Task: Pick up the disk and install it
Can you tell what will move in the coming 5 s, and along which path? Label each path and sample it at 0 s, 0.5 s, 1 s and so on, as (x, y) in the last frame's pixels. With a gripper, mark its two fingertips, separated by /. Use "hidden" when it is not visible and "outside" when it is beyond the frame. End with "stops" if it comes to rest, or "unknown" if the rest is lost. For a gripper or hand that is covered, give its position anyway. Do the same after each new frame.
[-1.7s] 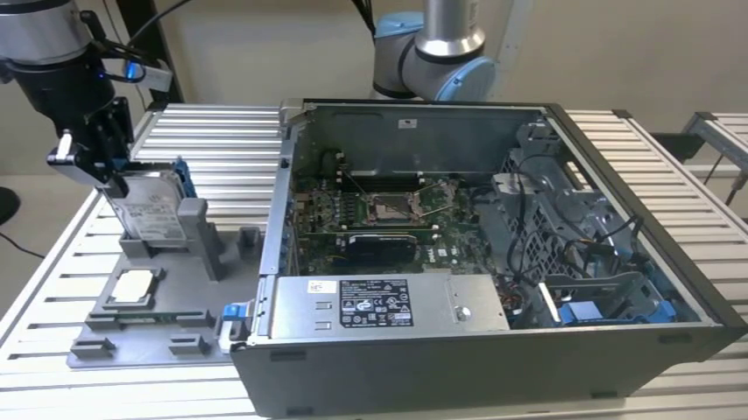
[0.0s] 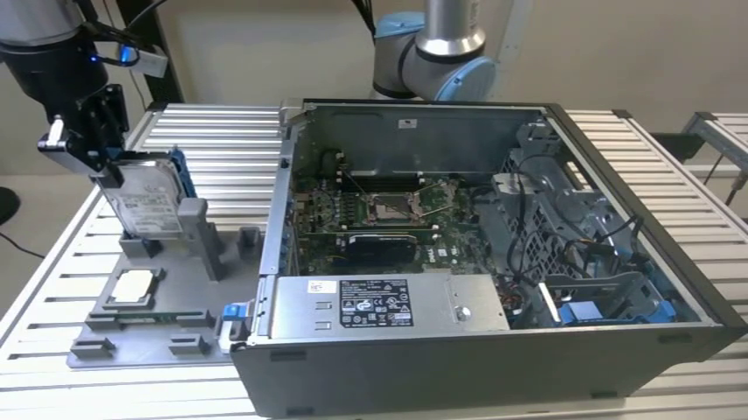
hard disk in blue caddy: (151, 198) (149, 195) (148, 192) (147, 189) (145, 185) (143, 181) (142, 177) (140, 172) (137, 169) (136, 164) (134, 160)
gripper: (118, 178)/(118, 178) (117, 176)/(117, 176) (115, 173)/(115, 173) (113, 169)/(113, 169) (111, 165)/(111, 165) (109, 160)/(109, 160) (107, 156)/(107, 156) (104, 151)/(104, 151) (102, 146)/(102, 146) (99, 141)/(99, 141) (97, 137)/(97, 137)

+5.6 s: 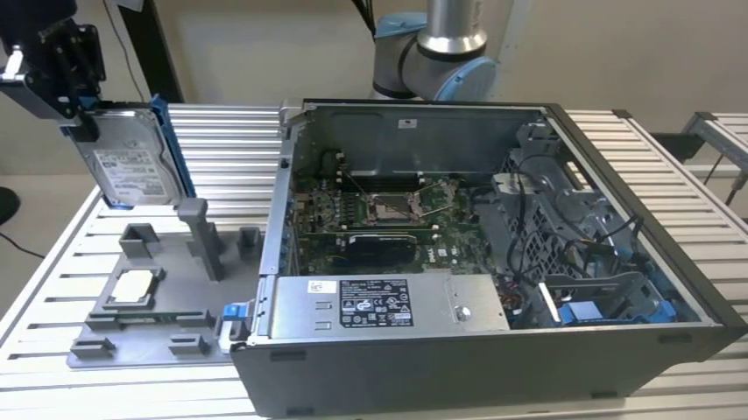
hard disk in blue caddy: (131, 155) (129, 151) (128, 146) (125, 142) (123, 138) (121, 136) (120, 131) (117, 127) (115, 123) (112, 117) (110, 112)
gripper: (94, 131)/(94, 131) (91, 126)/(91, 126) (89, 121)/(89, 121) (86, 117)/(86, 117) (84, 113)/(84, 113) (83, 110)/(83, 110) (81, 105)/(81, 105) (77, 99)/(77, 99) (75, 95)/(75, 95) (73, 91)/(73, 91) (70, 84)/(70, 84)

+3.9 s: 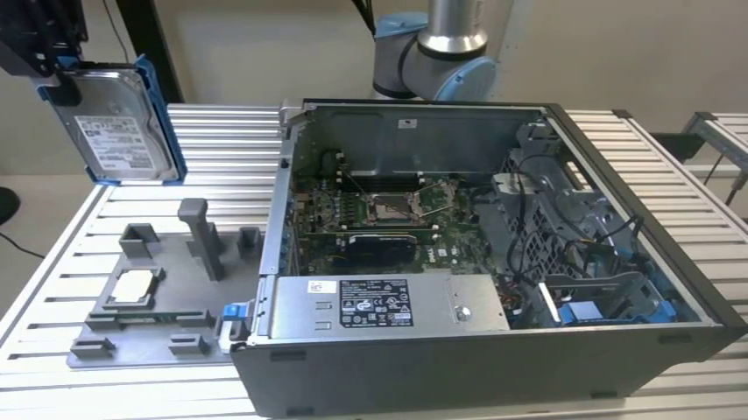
hard disk in blue caddy: (116, 124) (113, 118) (110, 113) (107, 107) (103, 99) (98, 90) (93, 81) (89, 72) (85, 63) (80, 55) (76, 48)
gripper: (75, 95)/(75, 95) (74, 92)/(74, 92) (71, 86)/(71, 86) (66, 77)/(66, 77) (62, 70)/(62, 70) (57, 60)/(57, 60) (52, 49)/(52, 49) (46, 39)/(46, 39) (40, 28)/(40, 28) (35, 17)/(35, 17) (30, 9)/(30, 9)

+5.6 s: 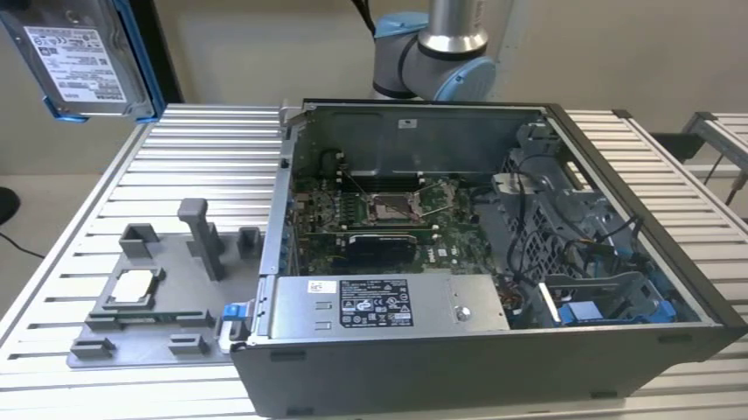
hard disk in blue caddy: (71, 39) (69, 34) (66, 29) (64, 26) (65, 24) (69, 24) (83, 26) (100, 27) (119, 28) (139, 28) (158, 29)
gripper: (26, 1)/(26, 1) outside outside outside outside outside outside outside outside outside outside

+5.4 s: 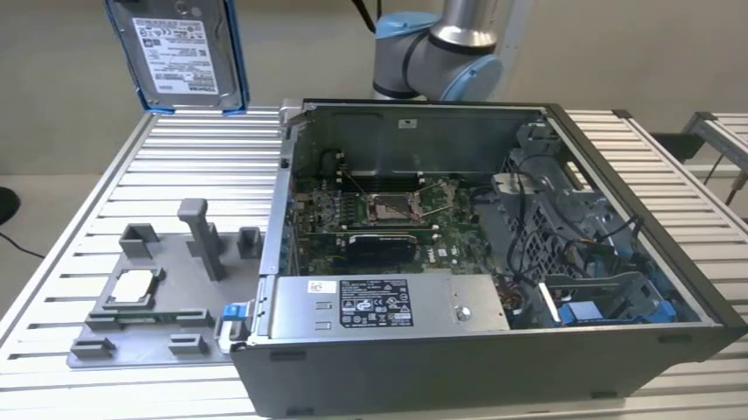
hard disk in blue caddy: (174, 29) (192, 30) (208, 31) (223, 31) (234, 31) (244, 31) (248, 31) (249, 31) (250, 33) (254, 35) (258, 36)
gripper: outside outside outside outside outside outside outside outside outside (222, 0)/(222, 0) (227, 2)/(227, 2)

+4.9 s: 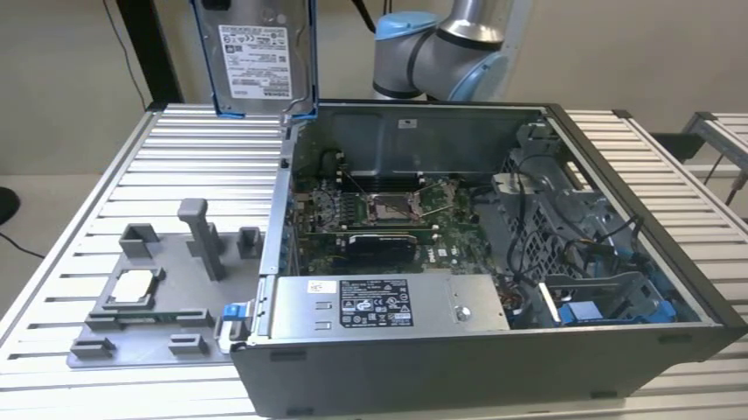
hard disk in blue caddy: (257, 36) (263, 38) (269, 39) (275, 40) (283, 42) (297, 43) (316, 45) (340, 47) (364, 49) (387, 52) (408, 56)
gripper: (226, 2)/(226, 2) (231, 3)/(231, 3) (237, 5)/(237, 5) (244, 6)/(244, 6) (251, 8)/(251, 8) (263, 10)/(263, 10) (284, 11)/(284, 11) (310, 13)/(310, 13) (334, 16)/(334, 16) (358, 19)/(358, 19) (379, 23)/(379, 23)

